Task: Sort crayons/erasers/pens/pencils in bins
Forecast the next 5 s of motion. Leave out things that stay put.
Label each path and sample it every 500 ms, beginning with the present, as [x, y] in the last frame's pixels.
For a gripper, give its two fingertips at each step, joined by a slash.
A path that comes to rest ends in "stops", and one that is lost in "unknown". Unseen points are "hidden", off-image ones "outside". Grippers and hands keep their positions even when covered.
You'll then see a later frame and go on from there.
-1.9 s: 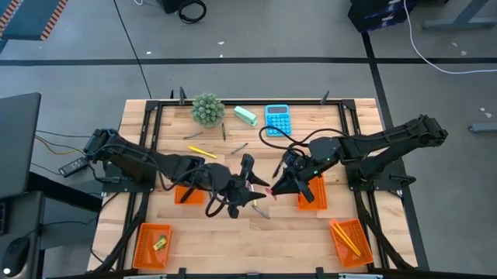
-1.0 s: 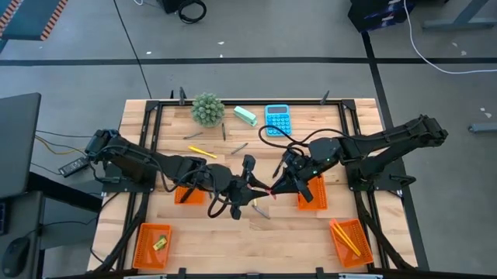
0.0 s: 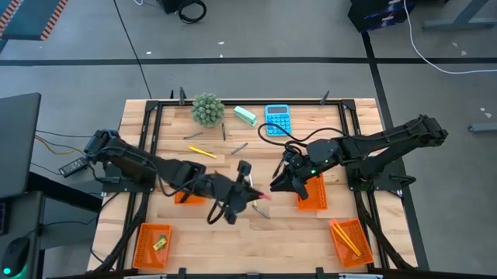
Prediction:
pink eraser: [264, 197] hidden hidden hidden hidden hidden hidden hidden hidden [155, 251] [155, 251]
robot's left gripper: [264, 195]/[263, 196] [221, 210]/[221, 211] [173, 242]/[173, 243] [159, 264]/[158, 266] [143, 256]/[143, 258] [151, 250]/[150, 253] [154, 247]/[153, 253] [152, 247]/[151, 257] [152, 242]/[152, 253] [178, 212]/[178, 221] [204, 158]/[206, 165]
robot's right gripper: [271, 190]/[270, 186] [272, 192]/[271, 187] [271, 191]/[271, 186] [267, 182]/[268, 177] [266, 178]/[267, 172] [265, 171]/[267, 166] stops

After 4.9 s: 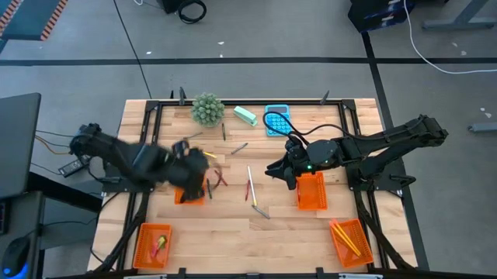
robot's left gripper: [202, 166]/[205, 173] [205, 146]/[204, 152] [203, 148]/[201, 155] [197, 147]/[195, 154] [201, 150]/[199, 156] [204, 152]/[203, 157] [204, 153]/[203, 157] [205, 150]/[203, 156] [204, 152]/[203, 156] [203, 152]/[203, 154] [207, 144]/[207, 144]

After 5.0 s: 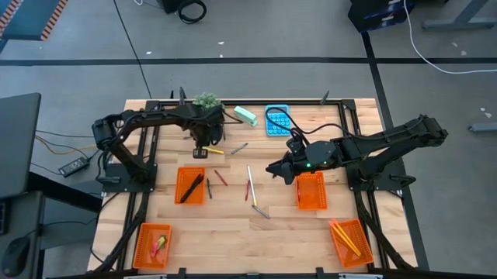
yellow pen: [210, 150] [210, 150] [210, 150] [210, 150] [210, 150] [210, 150] [201, 152] [197, 153] [194, 168] [191, 178] [191, 181]
robot's left gripper: [207, 144]/[207, 144] [198, 148]/[197, 154] [204, 141]/[203, 148] [204, 142]/[202, 149] [203, 144]/[202, 150] [200, 149]/[200, 151] [192, 153]/[191, 155] [190, 156]/[191, 158] [190, 173]/[192, 175] [182, 184]/[185, 186] [183, 190]/[186, 192]

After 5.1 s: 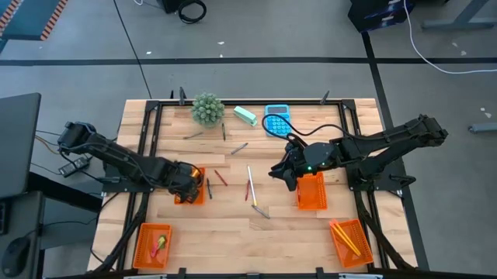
red crayon: [248, 191] [248, 191] [248, 191] [248, 191] [248, 191] hidden hidden hidden hidden [242, 191] [238, 194]
robot's left gripper: [183, 191]/[186, 192] [184, 191]/[187, 193] [186, 192]/[190, 195] [188, 189]/[192, 193] [190, 171]/[194, 176] [195, 157]/[198, 162] [192, 151]/[195, 157] [190, 150]/[192, 155] [190, 150]/[192, 154] [192, 150]/[194, 154] [206, 150]/[206, 155]
robot's right gripper: [269, 174]/[271, 169] [268, 167]/[271, 163] [268, 161]/[272, 157] [270, 165]/[274, 162] [259, 189]/[263, 184] [257, 202]/[262, 199] [251, 202]/[258, 199] [254, 201]/[258, 199] [256, 200]/[257, 200] [258, 195]/[259, 195] [260, 181]/[261, 181]

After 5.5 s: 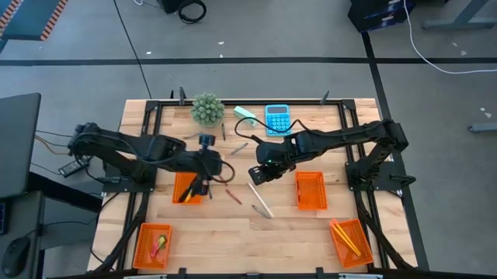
white pen with yellow cap: [261, 200] [258, 203] [258, 203] [258, 203] [258, 203] [258, 203] [259, 202] hidden [259, 180] [259, 179] [259, 184]
red crayon: [234, 197] [228, 203] [224, 208] stops
robot's left gripper: [222, 162]/[221, 169] [221, 162]/[220, 168] [216, 160]/[216, 165] [210, 157]/[210, 162] [209, 158]/[210, 162] [209, 158]/[209, 162] [209, 158]/[209, 161] [209, 158]/[209, 161] [221, 163]/[220, 167] [246, 160]/[242, 169] [251, 164]/[244, 175]
robot's right gripper: [260, 180]/[261, 180] [263, 189]/[266, 188] [256, 204]/[261, 200] [261, 213]/[265, 210] [261, 211]/[263, 209] [263, 209]/[265, 208] [264, 208]/[265, 207] [262, 199]/[264, 198] [262, 185]/[263, 185] [262, 189]/[263, 188] [262, 190]/[263, 190]

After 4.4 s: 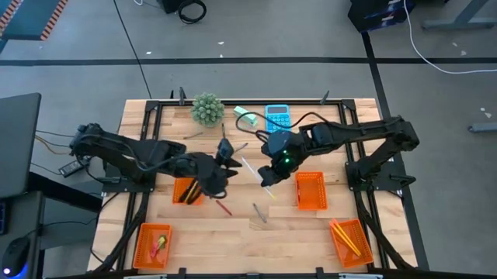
white pen with yellow cap: [259, 178] [259, 184] [259, 185] [258, 185] [257, 186] [257, 195] [268, 186] [274, 169] [279, 154] [283, 143] [283, 139]
robot's left gripper: [242, 165]/[238, 172] [251, 164]/[245, 175] [252, 166]/[246, 176] [250, 171]/[247, 174] [247, 174]/[246, 176] [245, 188]/[244, 189] [258, 193]/[258, 195] [261, 174]/[261, 176] [273, 165]/[273, 166] [276, 159]/[276, 161] [277, 154]/[277, 156]
robot's right gripper: [262, 186]/[263, 186] [262, 190]/[263, 189] [260, 191]/[261, 190] [260, 190]/[261, 189] [258, 189]/[260, 188] [259, 183]/[263, 178] [280, 131]/[283, 125] [282, 148]/[283, 137] [293, 142]/[293, 130] [281, 146]/[281, 135] [282, 137]/[283, 128]

